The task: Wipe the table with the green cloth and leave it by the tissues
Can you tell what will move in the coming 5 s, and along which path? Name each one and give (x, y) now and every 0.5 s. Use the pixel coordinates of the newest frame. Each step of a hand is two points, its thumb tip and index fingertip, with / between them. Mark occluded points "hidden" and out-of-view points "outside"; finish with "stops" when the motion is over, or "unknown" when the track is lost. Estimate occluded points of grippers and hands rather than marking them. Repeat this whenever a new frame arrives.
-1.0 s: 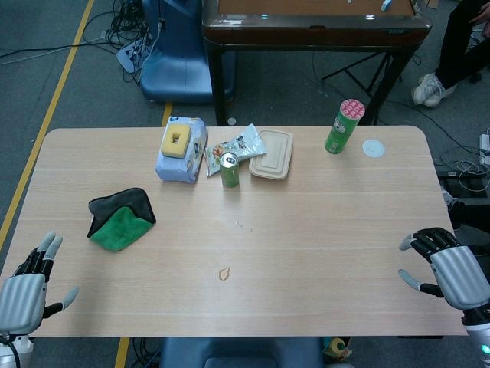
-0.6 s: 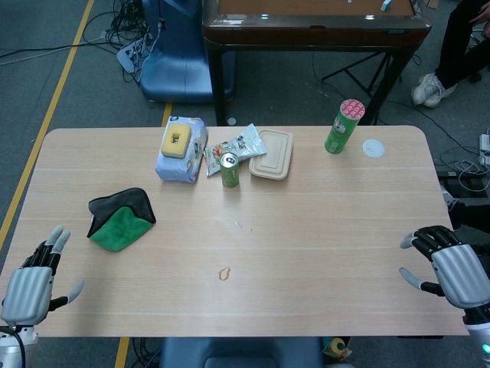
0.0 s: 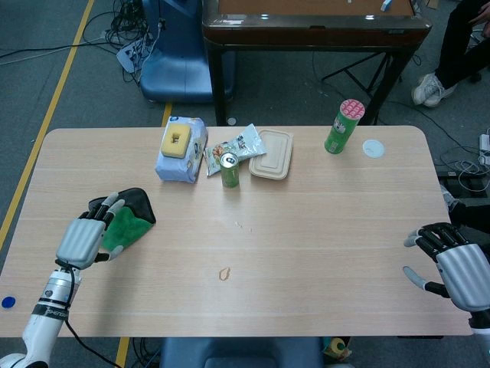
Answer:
green and black cloth: (121, 219) (121, 219) (121, 219) (121, 219) (121, 219) (120, 219) (127, 226) (151, 233) (192, 258) (224, 281) (224, 274)
left robot hand: (121, 247)/(123, 201) (129, 231)/(132, 188) (127, 223)/(129, 183) (126, 224)/(126, 185) (126, 224)/(124, 189) (126, 220)/(126, 195) (134, 223)/(134, 204) (155, 228)/(157, 214) (192, 262)/(198, 239) (224, 285)/(234, 263) (227, 279)/(240, 259)
right robot hand: (404, 268)/(405, 245) (407, 270)/(407, 246) (409, 270)/(410, 246) (410, 269)/(412, 245) (413, 269)/(414, 246) stops

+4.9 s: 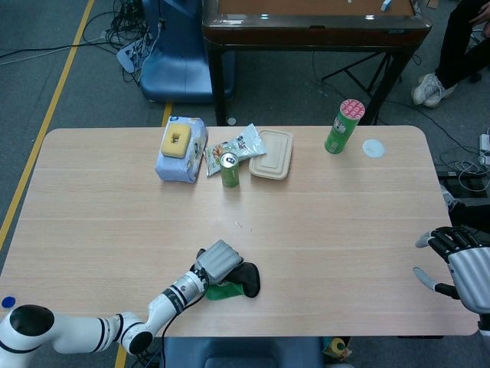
green and black cloth: (227, 276) (216, 265) (203, 251) (212, 268) (209, 266) (198, 251) (204, 256) (193, 236) (181, 214) (179, 209) (179, 209)
left robot hand: (227, 281)/(241, 261) (224, 269)/(234, 249) (213, 258)/(223, 238) (224, 278)/(234, 260) (222, 279)/(231, 261) (209, 262)/(219, 245) (215, 267)/(225, 248) (199, 244)/(210, 223) (183, 223)/(196, 188) (172, 221)/(183, 176) (145, 225)/(148, 177)

